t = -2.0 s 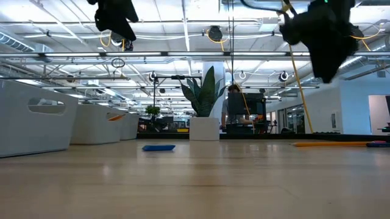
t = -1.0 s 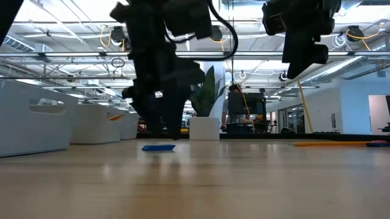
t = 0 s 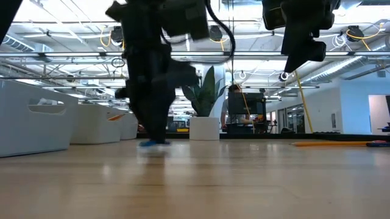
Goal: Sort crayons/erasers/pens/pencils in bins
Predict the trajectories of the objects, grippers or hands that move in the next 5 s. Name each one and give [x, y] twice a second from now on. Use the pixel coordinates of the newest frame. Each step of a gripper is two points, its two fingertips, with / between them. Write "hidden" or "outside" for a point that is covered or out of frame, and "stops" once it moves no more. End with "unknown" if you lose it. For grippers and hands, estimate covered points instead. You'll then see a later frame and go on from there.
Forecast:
blue eraser: [154, 143] [48, 44] hidden hidden hidden hidden hidden hidden hidden hidden hidden
robot's left gripper: [156, 138]/[159, 138] [57, 48]/[56, 44] outside outside outside outside outside outside outside outside outside
robot's right gripper: [282, 55]/[286, 68] [256, 43]/[258, 57] [250, 19]/[248, 36] outside/[268, 23] outside outside outside outside outside outside outside

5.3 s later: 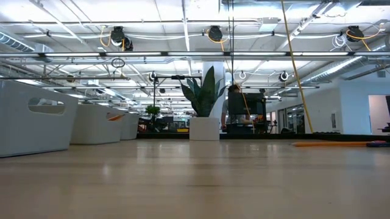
red eraser: hidden hidden hidden hidden hidden hidden hidden [349, 34] [265, 12] [218, 5] [209, 9]
robot's left gripper: outside outside outside outside outside outside outside outside outside [167, 5]/outside [196, 25]/outside
robot's right gripper: outside outside outside [304, 19]/[283, 38] outside outside outside outside outside [219, 10]/[219, 13] [209, 15]/[210, 17]

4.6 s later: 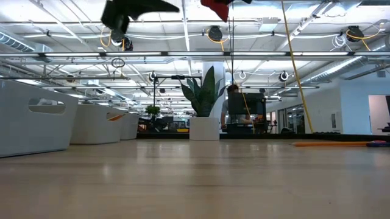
red eraser: [216, 7] [207, 10] [207, 7] [208, 5] hidden hidden hidden hidden hidden hidden hidden
orange pencil with pink cap: [338, 144] [338, 144] [338, 144] [338, 144] [338, 144] [338, 144] [338, 144] [338, 144] [333, 144] [292, 101] [230, 11]
robot's left gripper: [178, 8]/outside [197, 24]/outside [203, 10]/outside [203, 8]/[204, 6] outside outside outside outside outside [140, 18]/outside outside
robot's right gripper: [217, 10]/[217, 14] [208, 14]/[209, 16] [208, 8]/[208, 11] [208, 2]/[207, 8] outside [273, 49]/[268, 56] [322, 116]/[312, 113] [332, 139]/[324, 136] [331, 144]/[330, 144] [287, 97]/[286, 98] outside

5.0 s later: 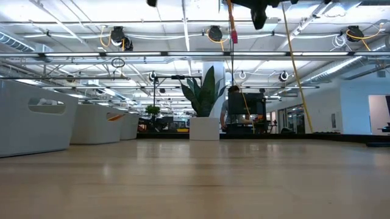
orange pencil with pink cap: [230, 11] [214, 12] [197, 5] [68, 29] [61, 86] hidden hidden hidden hidden hidden hidden
dark pen: [380, 145] [380, 145] [380, 145] [380, 145] [380, 145] [380, 145] [380, 145] [380, 145] [380, 145] [335, 129] [249, 29]
robot's left gripper: outside outside outside [104, 36]/[104, 35] [85, 98]/[85, 98] [96, 107]/[95, 109] [164, 33]/[167, 23] [165, 24]/[170, 12] outside [149, 8]/outside outside
robot's right gripper: outside outside outside [220, 17]/[220, 31] [228, 25]/[227, 30] [324, 76]/[311, 79] outside [388, 127]/[378, 125] outside/[384, 138] [355, 134]/[354, 134] [236, 17]/[236, 19]

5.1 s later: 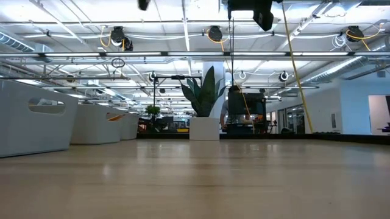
dark pen: [230, 5] [225, 4] [220, 2] [186, 26] [127, 86] hidden hidden hidden hidden hidden hidden
robot's left gripper: outside [223, 2]/outside outside [202, 3]/[202, 1] [138, 85]/[139, 85] [106, 124]/[107, 124] [106, 114]/[116, 115] [128, 27]/[129, 23] [119, 13]/[119, 10] [96, 5]/outside [83, 25]/[77, 20]
robot's right gripper: [230, 6]/[231, 7] [222, 4]/[222, 6] outside/[221, 1] outside/[221, 8] outside outside/[205, 8] outside/[205, 8] outside outside outside [307, 21]/[306, 22]

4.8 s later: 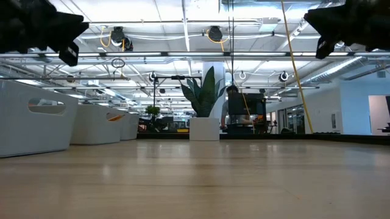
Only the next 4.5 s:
robot's left gripper: [88, 23]/[83, 17] [92, 55]/[88, 51] [92, 62]/[88, 58] stops
robot's right gripper: [306, 13]/[304, 15] [303, 50]/[302, 51] [303, 55]/[302, 56] stops

